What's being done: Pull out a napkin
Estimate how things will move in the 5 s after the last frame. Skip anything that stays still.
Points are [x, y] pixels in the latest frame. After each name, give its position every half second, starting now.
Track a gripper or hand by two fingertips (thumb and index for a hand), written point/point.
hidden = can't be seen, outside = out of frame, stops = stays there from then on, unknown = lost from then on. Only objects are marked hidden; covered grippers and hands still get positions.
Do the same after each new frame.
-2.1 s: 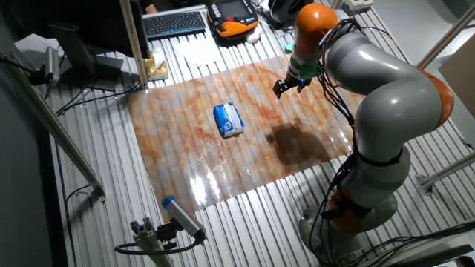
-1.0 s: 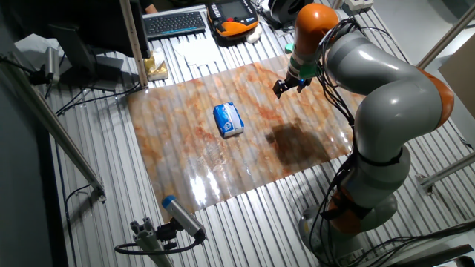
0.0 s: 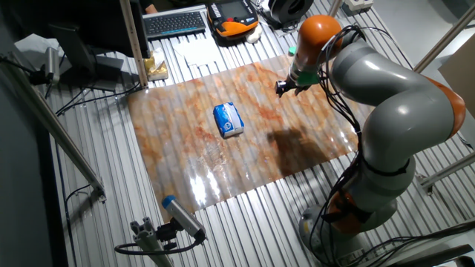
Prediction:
gripper: [279, 95]/[294, 94] [283, 95]/[289, 95] [286, 95]/[286, 95] [286, 95]/[286, 95] [284, 95]/[284, 95] [283, 95]/[283, 95] [277, 97]/[277, 97] [272, 100]/[272, 100] [264, 102]/[264, 102] [257, 105]/[257, 105] [251, 104]/[251, 104]

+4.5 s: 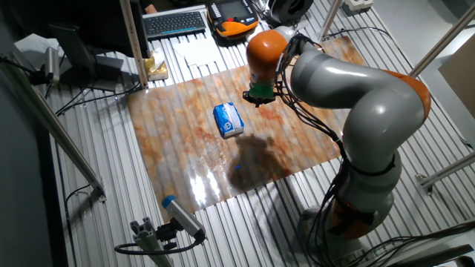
human hand: [157, 12]/[151, 14] [157, 12]/[151, 14] [157, 12]/[151, 14] [157, 12]/[151, 14] [158, 12]/[152, 14] [160, 11]/[155, 13] [162, 11]/[157, 13] [165, 10]/[159, 12] stops

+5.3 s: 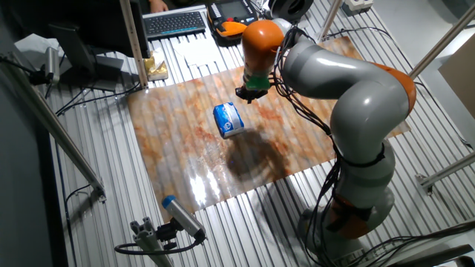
gripper: [248, 101]/[248, 101] [248, 101]/[248, 101] [248, 101]/[248, 101] [245, 101]/[245, 101] [238, 102]/[238, 102] [237, 104]/[237, 104] [236, 105]/[236, 105] [236, 105]/[236, 105] [236, 106]/[236, 106] [236, 106]/[236, 106] [232, 107]/[239, 107]

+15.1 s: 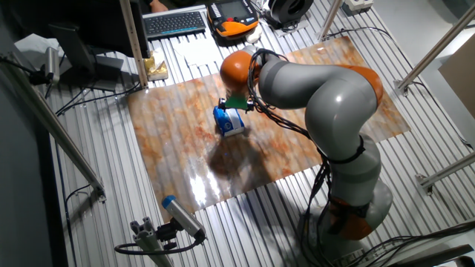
gripper: [225, 110]/[244, 112] [227, 111]/[242, 112] [225, 110]/[244, 112] [225, 110]/[244, 112] [224, 110]/[243, 112] [225, 112]/[240, 113] [225, 112]/[240, 113] [226, 112]/[239, 113] stops

